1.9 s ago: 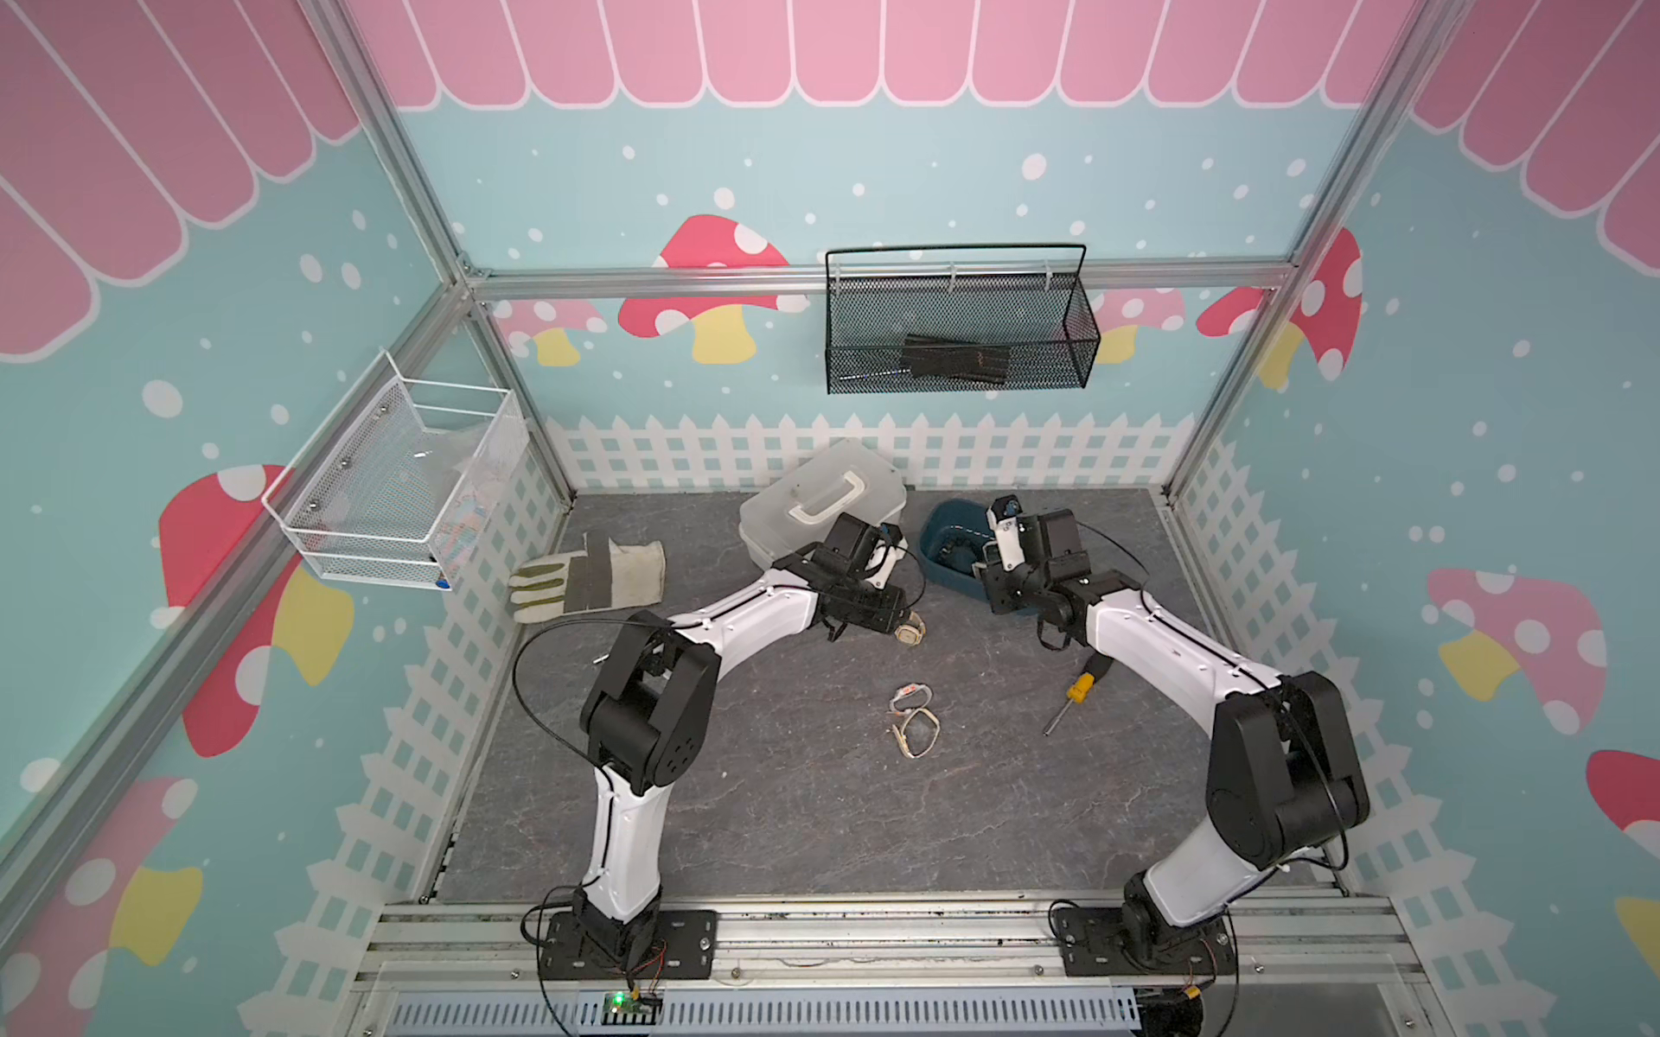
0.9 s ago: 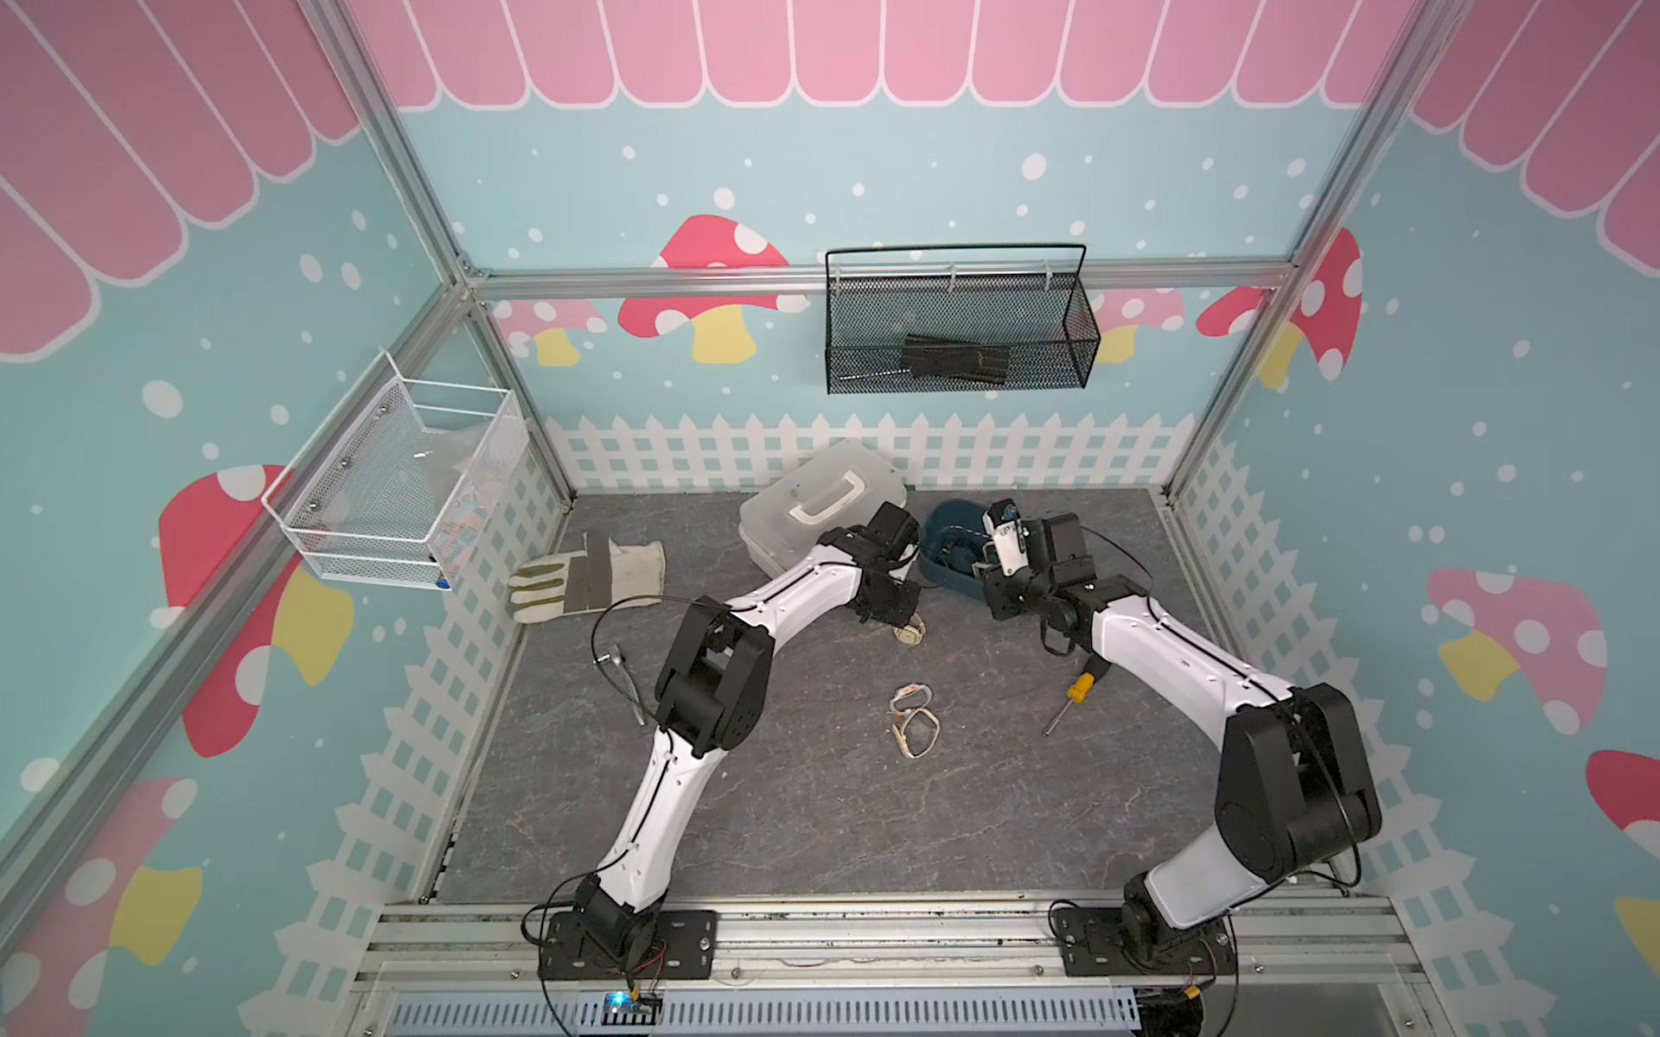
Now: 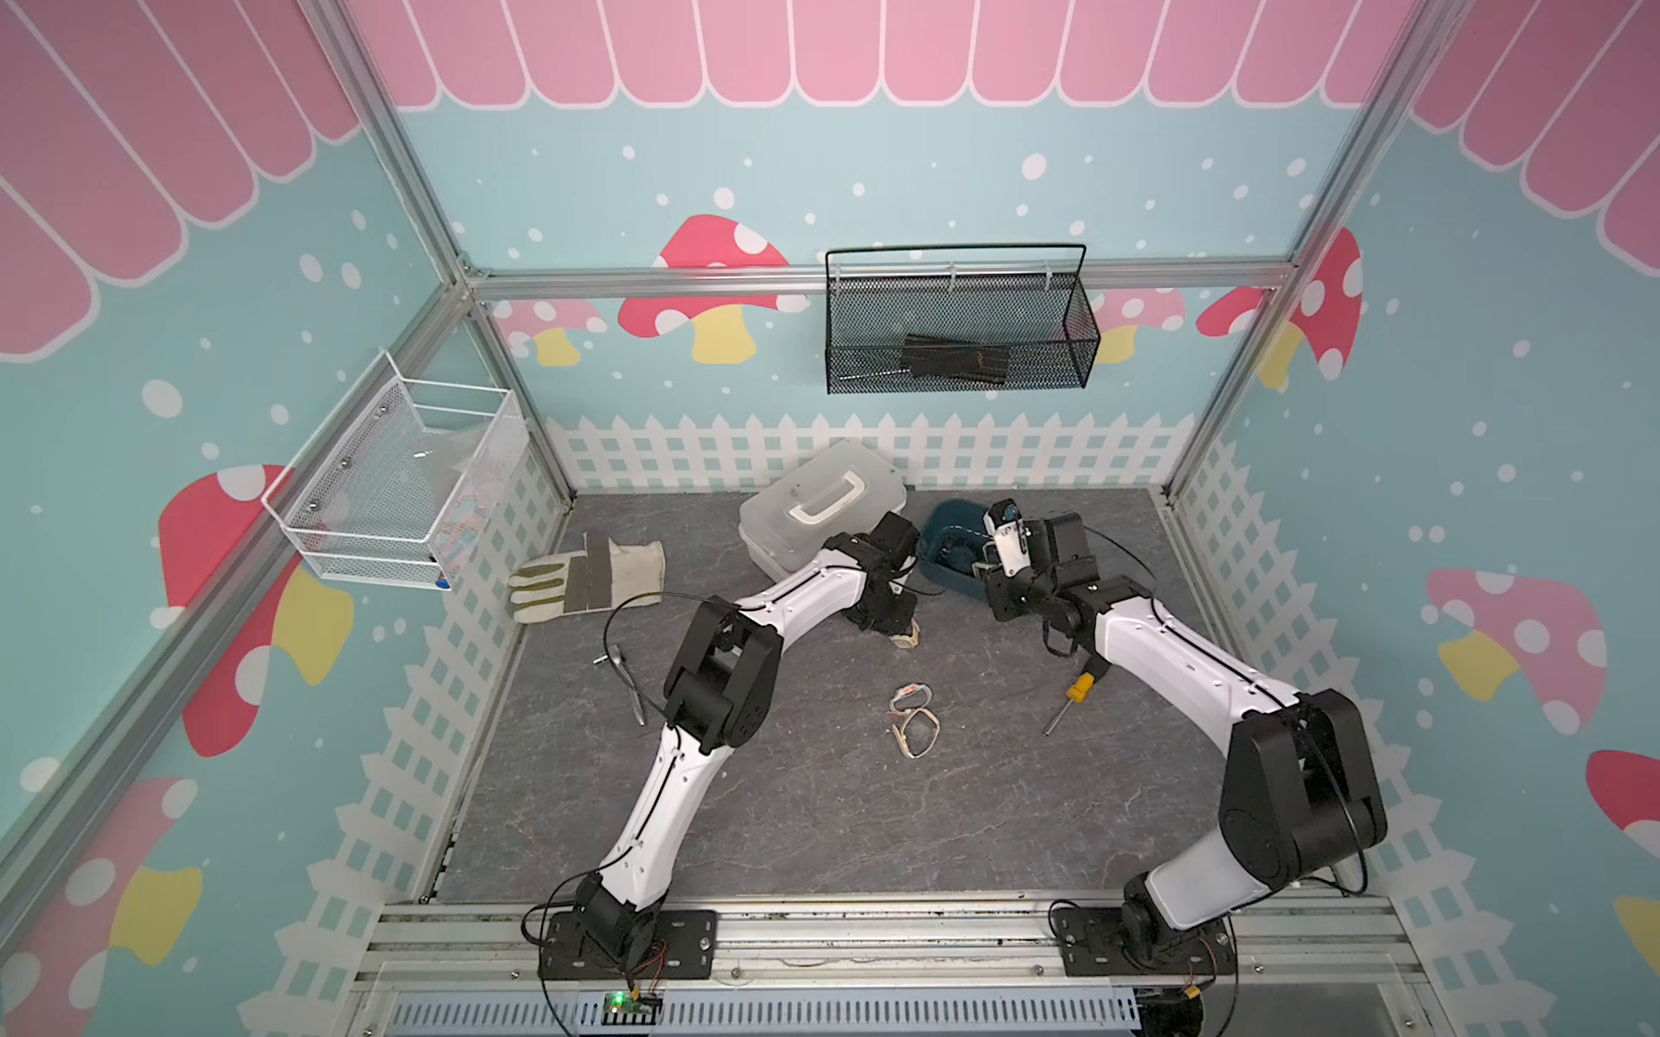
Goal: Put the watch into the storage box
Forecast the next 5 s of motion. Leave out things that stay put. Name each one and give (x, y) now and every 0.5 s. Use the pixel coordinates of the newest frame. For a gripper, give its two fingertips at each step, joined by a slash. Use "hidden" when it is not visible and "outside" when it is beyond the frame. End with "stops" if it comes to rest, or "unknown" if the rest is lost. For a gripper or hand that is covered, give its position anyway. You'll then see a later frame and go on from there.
beige watch: (905, 633) (922, 597) (967, 535) (974, 531) (966, 549) (965, 552) (965, 552) (965, 552) (965, 552) hidden (965, 552)
tan strap watch: (916, 734) (916, 734) (916, 734) (916, 734) (916, 734) (916, 734) (916, 734) (917, 734) (926, 718) (949, 571) (971, 556)
robot's left gripper: (887, 624)/(894, 627) (895, 612)/(896, 612) (962, 510)/(962, 510) (958, 531)/(959, 530) (945, 539)/(954, 538) (937, 543)/(948, 541) (827, 536)/(839, 534) (809, 582)/(820, 580) (808, 578)/(819, 577) (818, 588)/(830, 588) (858, 617)/(870, 621)
robot's right gripper: (986, 581)/(1006, 574) (992, 587)/(1012, 580) (1015, 627)/(1039, 621) (1017, 626)/(1042, 620) (1007, 629)/(1033, 623) (981, 638)/(1005, 628) (926, 695)/(943, 681) (927, 729)/(938, 719) (936, 710)/(939, 707) (963, 564)/(967, 563) (983, 552)/(987, 551)

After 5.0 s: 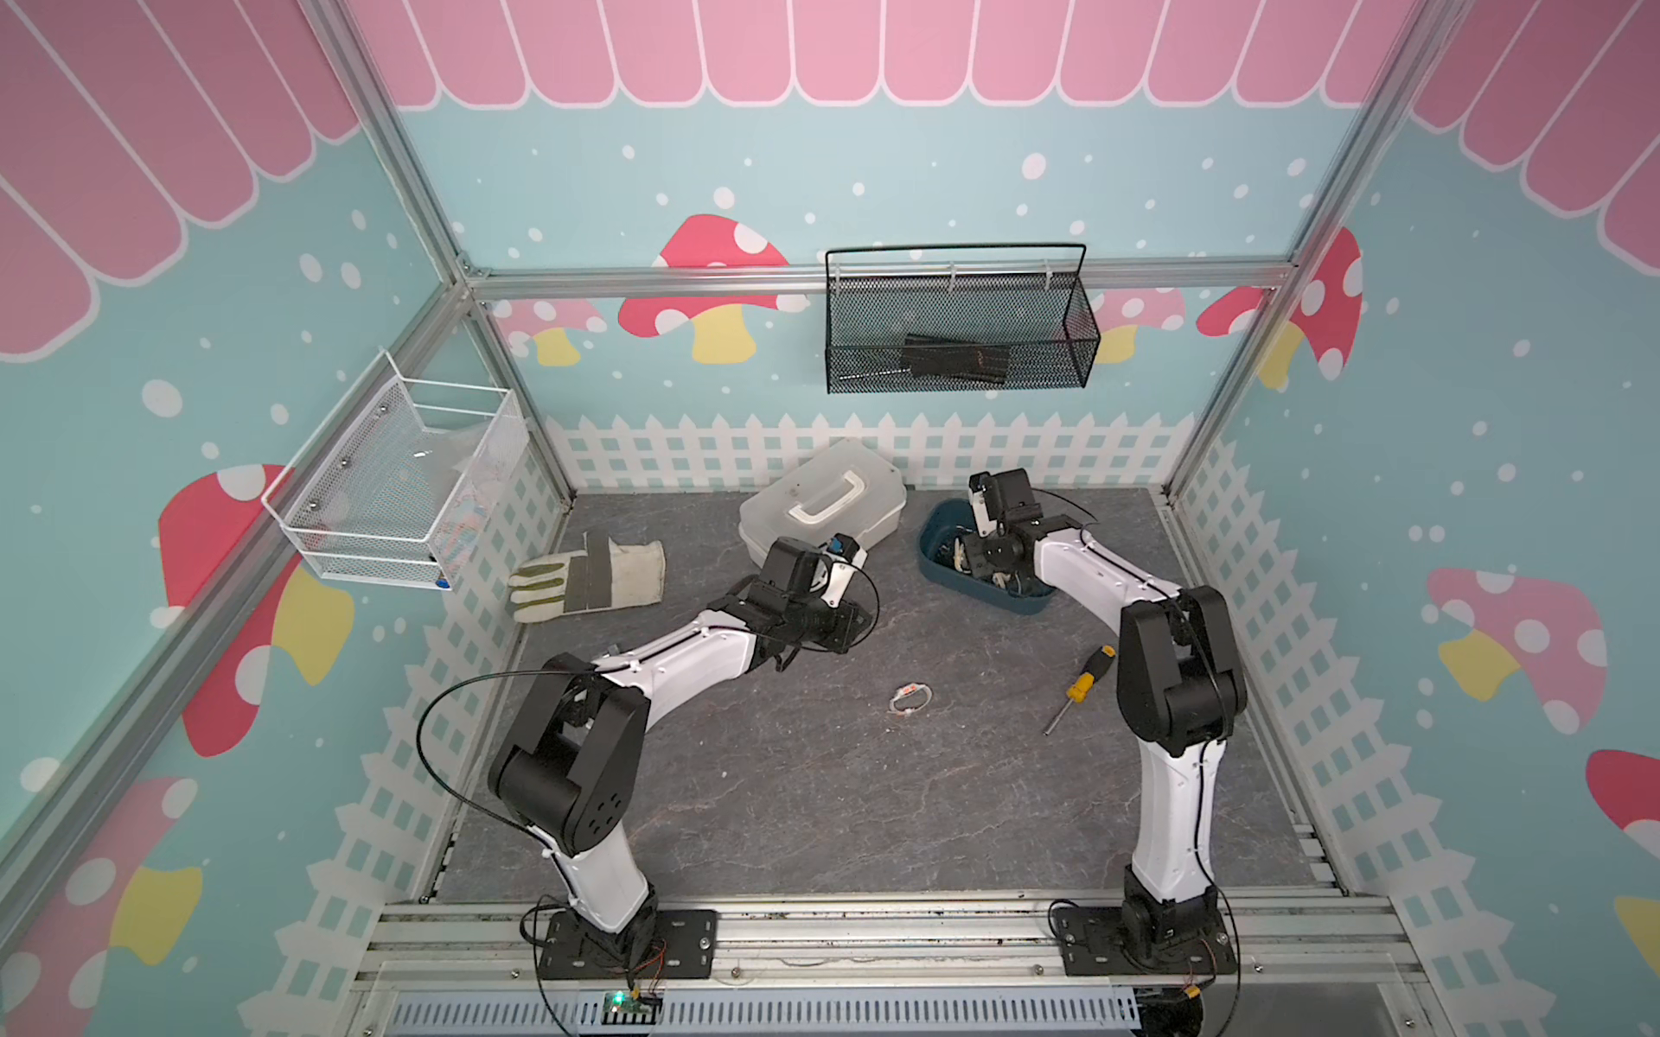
slim rose-gold watch: (910, 697) (910, 697) (910, 698) (909, 701) (911, 696) (963, 601) (976, 528) (985, 550) stops
robot's left gripper: (859, 617)/(870, 622) (865, 629)/(876, 635) (880, 658)/(896, 668) (901, 687)/(916, 702) (904, 692)/(907, 695) (962, 586)/(967, 589) (972, 526)/(977, 527) (954, 530)/(975, 533) (842, 512)/(884, 520) (626, 616)/(678, 602) (626, 627)/(688, 615)
robot's right gripper: (985, 551)/(989, 550) (993, 552)/(1003, 549) (1005, 563)/(1023, 559) (1009, 599)/(1029, 593) (1007, 603)/(1027, 597) (1024, 616)/(1048, 611) (1030, 636)/(1055, 632) (1025, 638)/(1053, 633) (1043, 604)/(1100, 597) (1067, 621)/(1128, 617) (1056, 640)/(1121, 633)

